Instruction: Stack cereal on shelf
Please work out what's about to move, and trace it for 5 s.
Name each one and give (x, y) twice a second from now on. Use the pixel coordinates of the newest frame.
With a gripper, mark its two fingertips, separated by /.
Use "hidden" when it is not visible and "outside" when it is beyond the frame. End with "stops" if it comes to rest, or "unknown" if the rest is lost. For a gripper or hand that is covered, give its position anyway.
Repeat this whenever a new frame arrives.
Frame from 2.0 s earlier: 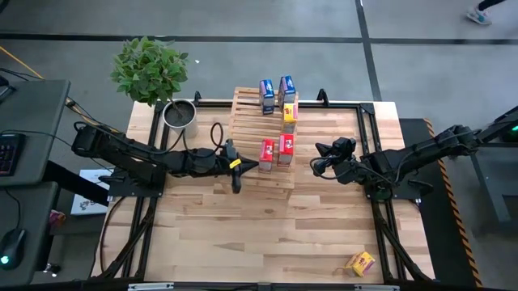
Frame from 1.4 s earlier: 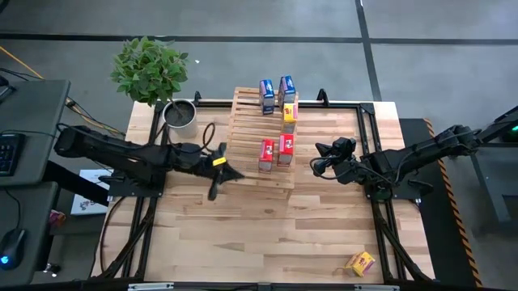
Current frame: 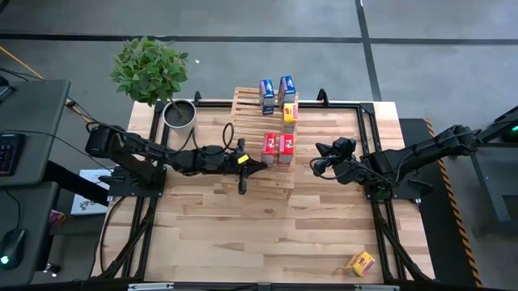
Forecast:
robot's left gripper: (266, 166)/(266, 166) (248, 174)/(248, 174) (229, 163)/(229, 163) stops
robot's right gripper: (316, 144)/(316, 144) (316, 141)/(316, 141) (303, 150)/(309, 144) (327, 210)/(340, 209) (356, 265)/(374, 264) (352, 273)/(368, 268) (365, 278)/(382, 272) (368, 289)/(380, 278) (371, 282)/(375, 274) (368, 275)/(368, 275) (362, 270)/(362, 270)

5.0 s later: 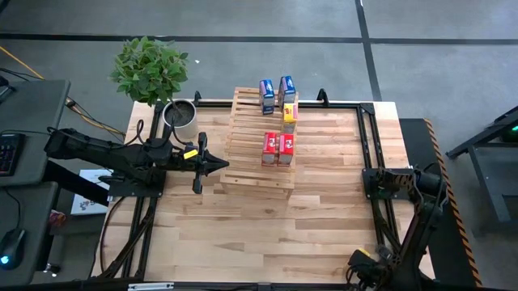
yellow cereal box: (360, 260) (360, 262) (359, 263) (359, 263) (359, 263) (358, 260) (356, 257) (355, 255) (355, 254) stops
robot's right gripper: (362, 270)/(362, 270) (369, 278)/(369, 278) (373, 269)/(373, 269) (363, 266)/(363, 266) (361, 267)/(361, 267) (357, 265)/(357, 265) (352, 255)/(352, 255) (359, 255)/(359, 255) (375, 275)/(375, 275) (383, 278)/(383, 278) (381, 278)/(381, 278)

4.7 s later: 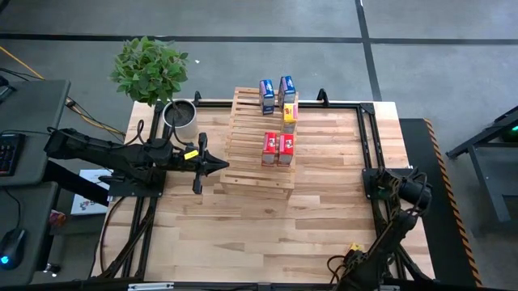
yellow cereal box: (355, 254) (350, 249) (341, 241) (311, 217) (310, 216) (310, 215) (310, 215) (312, 215) (315, 215) (317, 214) (319, 211)
robot's right gripper: (382, 278)/(382, 278) (382, 277)/(382, 277) (365, 252)/(365, 252) (334, 215)/(334, 215) (329, 211)/(330, 211) (323, 205)/(323, 205) (322, 211)/(322, 211) (322, 212)/(322, 212) (326, 211)/(326, 211) (331, 208)/(331, 208) (331, 206)/(331, 206)

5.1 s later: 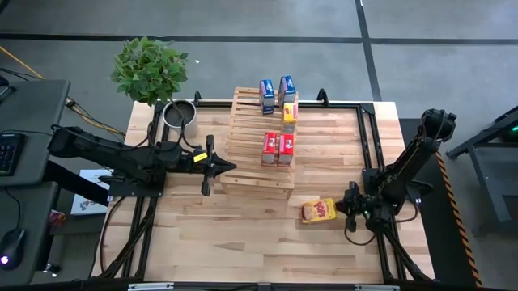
yellow cereal box: (319, 211) (313, 211) (308, 210) (308, 210) (308, 210) (308, 210) (308, 210) (307, 210) (306, 210) (302, 210) (301, 210)
yellow cereal box: (290, 117) (290, 117) (290, 117) (291, 116) (313, 117) (329, 143) stops
red cereal box: (270, 149) (270, 149) (270, 149) (270, 147) (286, 149) stops
red cereal box: (286, 150) (286, 150) (286, 150) (286, 148) (303, 149) stops
slatted wooden shelf: (261, 140) (261, 140) (261, 140) (266, 139) (273, 141) stops
robot's left gripper: (237, 167)/(237, 167) (236, 167)/(236, 167) (236, 167)/(236, 167) (244, 194)/(244, 194) (251, 210)/(251, 210) (245, 220)/(245, 220) (250, 238)/(250, 238) (282, 232)/(282, 232) (291, 215)/(291, 215) (292, 212)/(292, 212) (284, 211)/(284, 211)
robot's right gripper: (330, 207)/(330, 207) (325, 206)/(325, 206) (318, 204)/(318, 204) (317, 204)/(317, 204) (317, 204)/(317, 204) (317, 204)/(317, 204) (317, 204)/(317, 204) (316, 204)/(316, 204) (316, 207)/(316, 207) (312, 207)/(312, 207) (312, 208)/(312, 208)

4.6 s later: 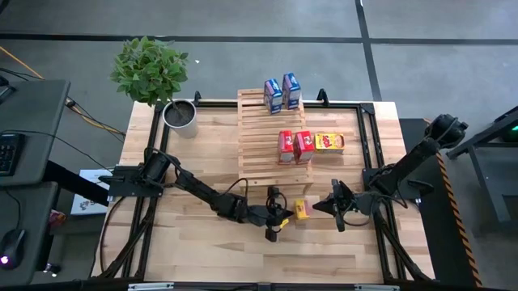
yellow cereal box: (301, 210) (301, 210) (301, 210) (301, 210) (301, 210) (301, 210) hidden hidden hidden (292, 112) hidden
robot's left gripper: (292, 212)/(292, 212) (278, 213)/(278, 213) (253, 229)/(253, 229) (235, 214)/(235, 214) (234, 215)/(234, 215) (234, 215)/(234, 215) (234, 215)/(234, 215) (234, 215)/(234, 215) (232, 214)/(232, 214) stops
robot's right gripper: (312, 207)/(312, 207) (312, 208)/(312, 208) (307, 199)/(307, 199) (307, 216)/(307, 216) (303, 213)/(315, 207) (294, 212)/(312, 205) (295, 210)/(311, 203) (301, 212)/(309, 208) (266, 209)/(270, 200) (292, 109)/(300, 105) (298, 99)/(306, 97)

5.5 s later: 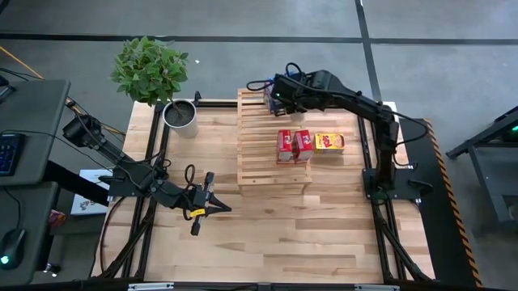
robot's right gripper: (292, 105)/(300, 103) (288, 112)/(296, 110) (287, 112)/(298, 108) (287, 109)/(301, 104) (288, 109)/(302, 103) (292, 105)/(306, 99) (300, 95)/(315, 89) (307, 87)/(317, 82) (358, 110)/(359, 110) (331, 130)/(331, 130) (327, 130)/(327, 130)

